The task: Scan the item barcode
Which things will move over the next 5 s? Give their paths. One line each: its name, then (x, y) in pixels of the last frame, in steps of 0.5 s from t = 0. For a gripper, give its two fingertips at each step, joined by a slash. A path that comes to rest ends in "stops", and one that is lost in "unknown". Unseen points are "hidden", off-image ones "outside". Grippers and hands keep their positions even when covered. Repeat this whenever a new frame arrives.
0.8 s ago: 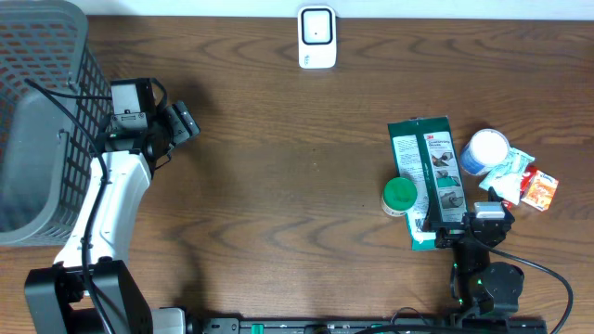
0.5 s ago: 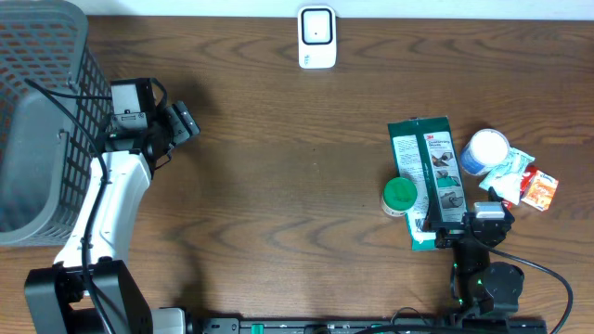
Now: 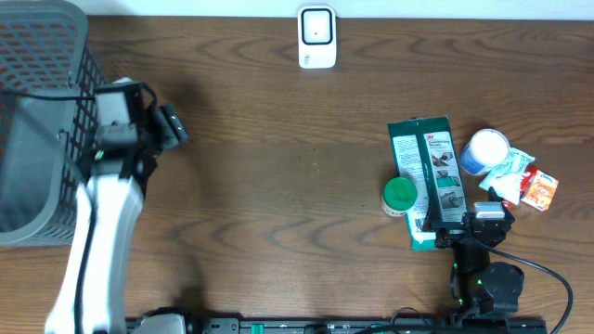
robot's left gripper: (131, 116)/(172, 100) (97, 151)/(148, 132) (98, 213)/(150, 195) (89, 209)/(142, 195) (87, 181)/(139, 178) (122, 180)/(162, 171) (141, 186)/(184, 179) (143, 183)/(191, 182) stops

